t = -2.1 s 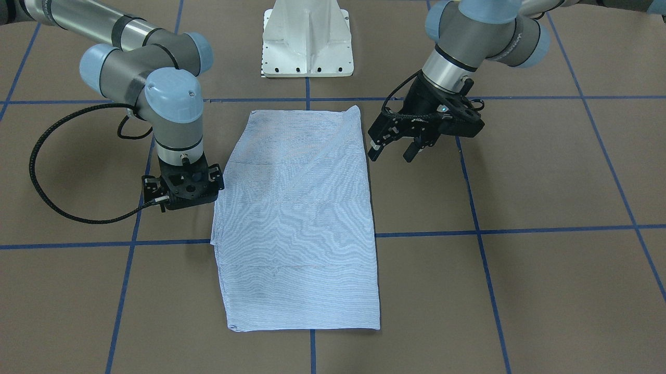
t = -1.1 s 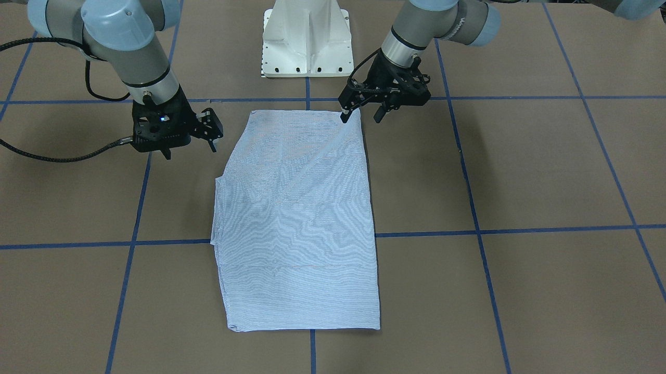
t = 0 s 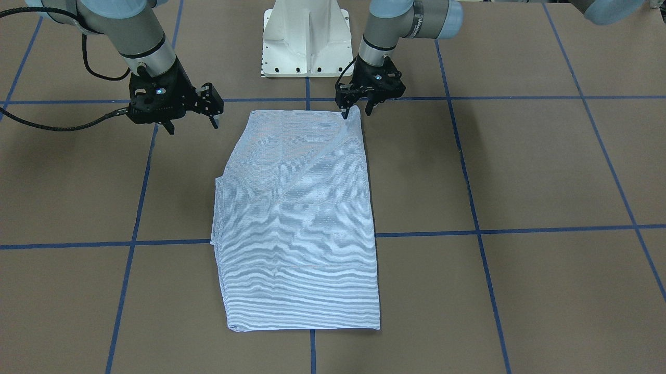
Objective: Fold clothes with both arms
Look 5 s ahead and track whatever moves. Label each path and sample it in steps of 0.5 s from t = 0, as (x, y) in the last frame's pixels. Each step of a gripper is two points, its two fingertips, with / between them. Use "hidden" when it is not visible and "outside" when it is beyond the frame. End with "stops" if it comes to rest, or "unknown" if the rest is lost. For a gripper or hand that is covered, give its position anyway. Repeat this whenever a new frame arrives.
robot's left gripper: (368, 114)/(343, 117) (363, 117)/(347, 119) (359, 116)/(346, 118) (352, 117)/(351, 117) stops
robot's right gripper: (216, 126)/(175, 132) (216, 126)/(176, 132) (216, 127)/(175, 132) (223, 123)/(183, 127) (255, 114)/(221, 109) (270, 112)/(239, 103) (271, 121)/(241, 110) (275, 123)/(246, 111) stops

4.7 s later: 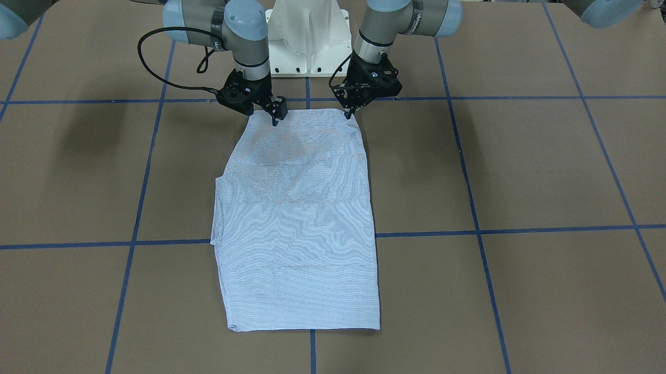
light blue striped shirt: (299, 221) (299, 221) (299, 221) (299, 221) (298, 221) (297, 221) (297, 221) (297, 219) (298, 209) (301, 179) (304, 149)
robot's left gripper: (348, 118)/(347, 118) (348, 118)/(348, 118) (348, 118)/(348, 119) (348, 118)/(348, 118) (348, 118)/(348, 118) (348, 118)/(348, 118) (348, 119)/(348, 119) (348, 119)/(348, 119) (349, 107)/(348, 108) (349, 75)/(348, 75) (351, 33)/(350, 34)
robot's right gripper: (275, 124)/(247, 112) (275, 125)/(246, 112) (273, 124)/(247, 113) (273, 124)/(245, 112) (272, 123)/(246, 112) (269, 123)/(251, 115) (263, 121)/(260, 120) (267, 121)/(266, 120) (267, 106)/(266, 105) (273, 75)/(271, 75) (271, 36)/(269, 36)

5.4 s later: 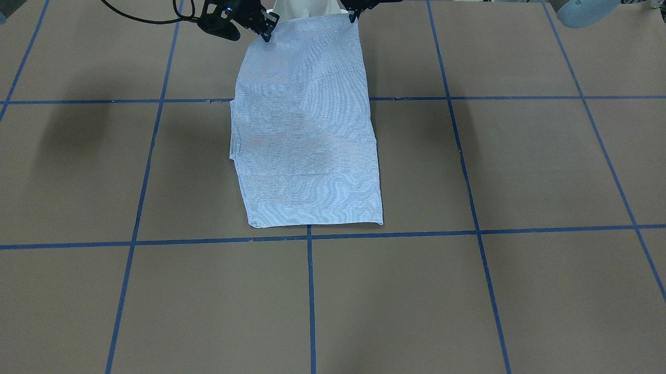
light blue striped shirt: (307, 127) (306, 137) (307, 149) (308, 164) (309, 170) (309, 173) stops
robot's left gripper: (353, 22)/(352, 22) (355, 35)/(354, 35) (359, 77)/(359, 77) (360, 112)/(360, 112) (363, 136)/(363, 136) (370, 155)/(369, 155) (374, 171)/(374, 171) (375, 179)/(375, 179) (387, 183)/(370, 184) (413, 185)/(379, 189) (430, 190)/(394, 194)
robot's right gripper: (269, 40)/(267, 39) (265, 65)/(264, 64) (261, 96)/(260, 95) (266, 131)/(264, 131) (270, 156)/(268, 155) (282, 183)/(280, 182) (287, 199)/(285, 198) (288, 206)/(285, 205) (296, 215)/(273, 208) (316, 198)/(280, 192) (329, 181)/(293, 186)

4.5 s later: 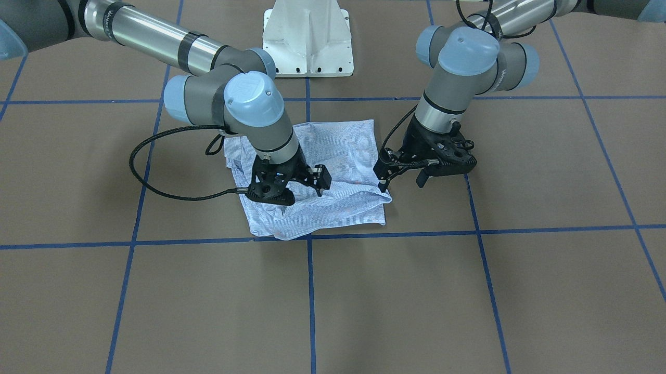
robot's left gripper: (415, 186)/(380, 190) (430, 191)/(394, 194) (439, 187)/(403, 191) (442, 184)/(406, 187) (487, 191)/(449, 191) (603, 199)/(557, 193) outside outside outside outside outside
robot's right gripper: (319, 195)/(282, 190) (328, 182)/(292, 187) (336, 211)/(300, 217) (328, 236)/(289, 244) (247, 257)/(198, 270) (61, 241)/outside outside outside outside outside outside

